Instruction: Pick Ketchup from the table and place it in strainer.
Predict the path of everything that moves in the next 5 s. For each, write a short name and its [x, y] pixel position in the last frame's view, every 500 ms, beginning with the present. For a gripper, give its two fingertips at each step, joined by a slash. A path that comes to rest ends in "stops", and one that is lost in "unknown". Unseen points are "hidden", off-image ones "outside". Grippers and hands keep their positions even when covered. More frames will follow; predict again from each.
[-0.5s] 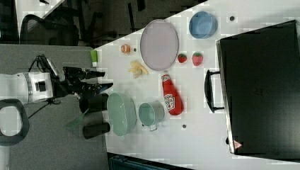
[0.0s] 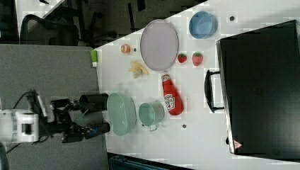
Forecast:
red ketchup bottle: [172, 95] [172, 95] [172, 95] [172, 95] [172, 95] [172, 95] [165, 98] [158, 102] [143, 103] [113, 100] [106, 108]
black robot gripper: [95, 106]/[104, 129] [115, 102]/[123, 117] [136, 99]/[142, 105] [152, 97]/[158, 99] [162, 97]/[169, 99] [173, 98]/[180, 99] [168, 101]/[175, 102] [162, 104]/[168, 106] [148, 106]/[154, 107] [119, 104]/[124, 104] [111, 112]/[117, 112]

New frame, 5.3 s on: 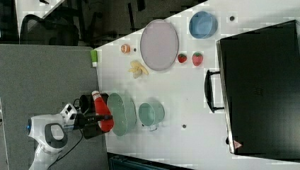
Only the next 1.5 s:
red ketchup bottle: [103, 113] [106, 116] [113, 118] [121, 117]
black robot gripper: [107, 117]/[112, 117] [110, 122]/[115, 122] [113, 122]/[118, 122] [115, 119]/[120, 119]

